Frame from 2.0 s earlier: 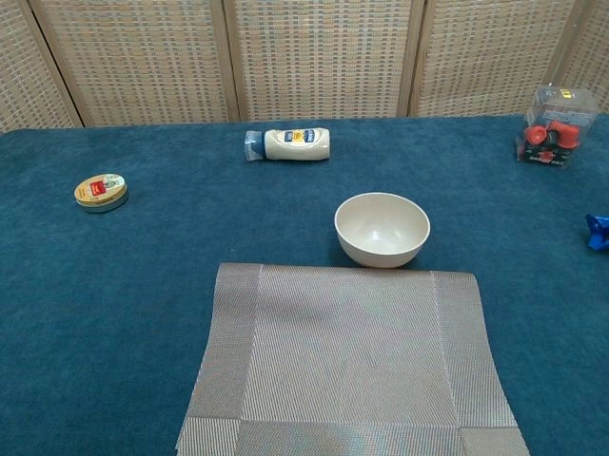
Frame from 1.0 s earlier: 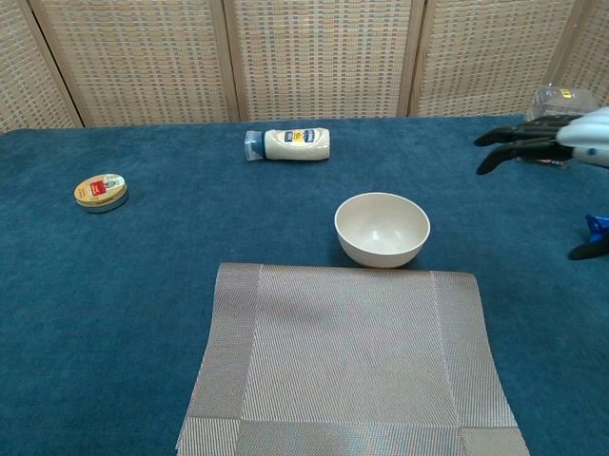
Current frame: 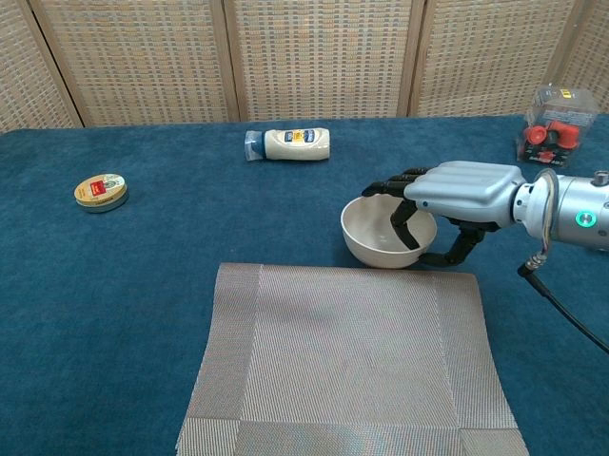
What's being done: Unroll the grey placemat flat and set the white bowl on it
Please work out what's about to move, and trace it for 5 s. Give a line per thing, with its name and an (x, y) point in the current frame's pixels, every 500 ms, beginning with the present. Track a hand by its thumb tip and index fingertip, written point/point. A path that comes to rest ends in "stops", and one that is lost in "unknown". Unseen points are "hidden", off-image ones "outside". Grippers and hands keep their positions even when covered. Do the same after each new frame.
white bowl: (388, 230) (462, 148) (554, 141) (596, 174) (599, 184) (595, 187) stops
left robot hand: outside outside outside outside outside outside (20, 340)/(69, 247) (109, 433)/(187, 364) (151, 454)/(230, 400) (173, 454)/(251, 411) (188, 454)/(267, 412)
right robot hand: (421, 257)/(416, 247) (487, 176)/(484, 161) (571, 169)/(570, 151) (607, 197)/(607, 180) outside outside outside outside outside outside outside

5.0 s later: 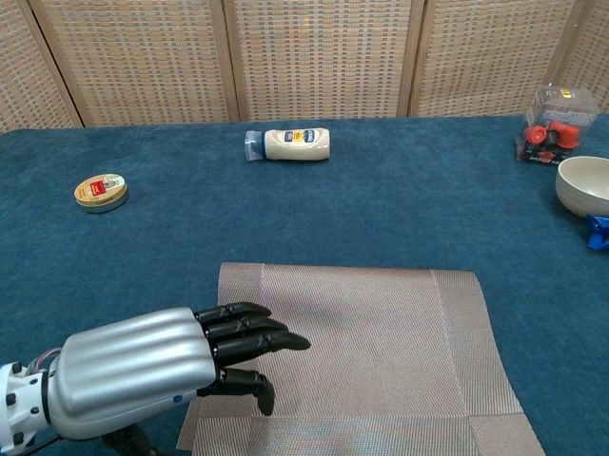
grey woven placemat: (354, 361) (357, 360) (357, 360) (357, 360) (357, 360) (360, 358) (362, 353) (352, 338) (312, 285) (281, 293) (281, 293)
left robot hand: (188, 454)/(267, 412) (209, 450)/(275, 405) (216, 452)/(257, 432) (217, 451)/(240, 443) (220, 450)/(227, 449) (233, 435)/(239, 434) (262, 371)/(268, 366) (274, 194)/(278, 186) (167, 133)/(169, 126) (103, 178)/(79, 115) (50, 149)/(19, 67)

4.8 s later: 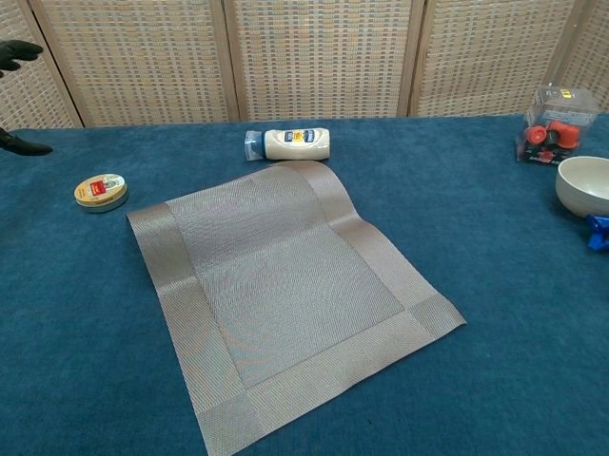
grey woven placemat: (281, 293) (281, 293) (281, 293) (281, 293) (275, 288) (270, 283) (270, 285) (313, 301) (365, 301) (377, 290) (370, 290)
right robot hand: outside (559, 327)/(467, 237) (516, 338)/(427, 257) (467, 338)/(383, 266) (442, 330)/(367, 269) (427, 316)/(386, 288) (424, 315)/(414, 308) (498, 317)/(493, 313) (548, 249)/(541, 247) (514, 184)/(502, 185) (478, 162)/(412, 147)

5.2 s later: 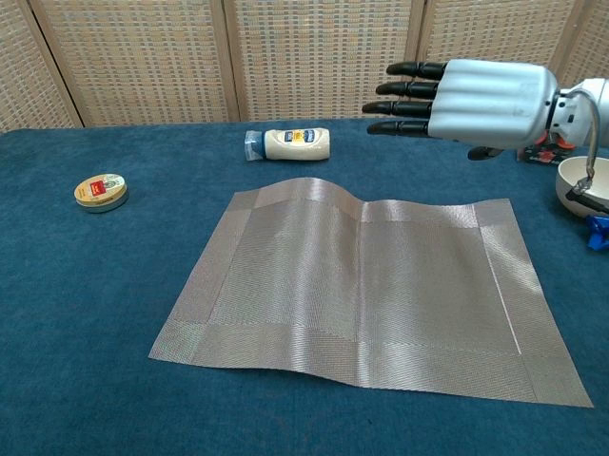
grey woven placemat: (367, 291) (367, 292) (367, 292) (367, 292) (368, 291) (372, 289) (374, 287) stops
left robot hand: outside outside (92, 272)/(158, 204) (156, 292)/(219, 238) (173, 297)/(236, 246) (190, 294)/(249, 245) (200, 289)/(249, 252) (206, 287)/(241, 266) (214, 284)/(231, 281) (220, 281)/(227, 286) (219, 279)/(225, 285)
right robot hand: (470, 156)/(369, 130) (536, 147)/(452, 55) outside outside outside outside outside outside outside outside outside

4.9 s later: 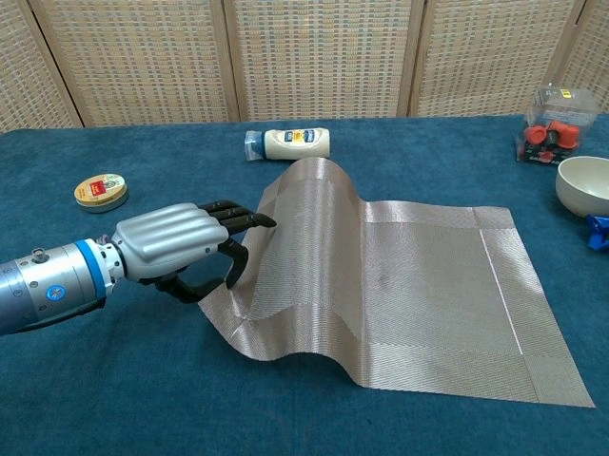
white bowl: (595, 187) (595, 187) (595, 187) (595, 187) (595, 187) (595, 187) (595, 187) (595, 187) (595, 187) (594, 186) (571, 161)
grey woven placemat: (380, 284) (370, 287) (348, 296) (310, 306) (280, 312) (274, 313) stops
left robot hand: (223, 280)/(228, 287) (199, 278)/(206, 283) (156, 289)/(163, 295) (109, 321)/(116, 328) (79, 320)/(86, 327) (50, 359)/(132, 286) (0, 228)/(52, 145) outside outside outside outside
right robot hand: outside outside outside outside outside outside outside outside outside (600, 206)/(598, 190) (587, 191)/(592, 179)

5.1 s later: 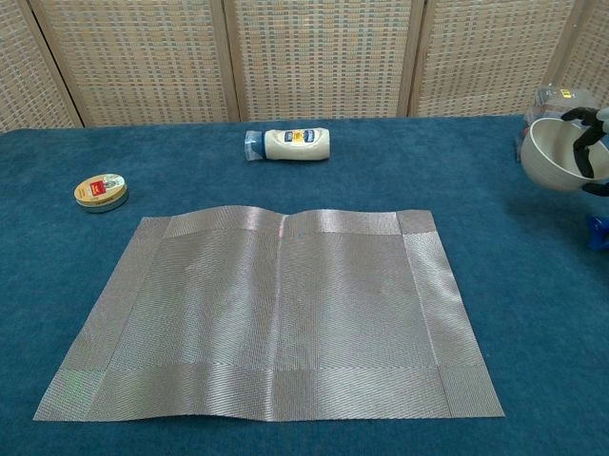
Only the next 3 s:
white bowl: (565, 155) (453, 163) (331, 226) (284, 260) (289, 266) stops
right robot hand: (583, 187)/(590, 176) (494, 199)/(497, 186) (379, 248)/(378, 239) (336, 276)/(312, 257) (393, 256)/(282, 192) (542, 157)/(433, 65) outside

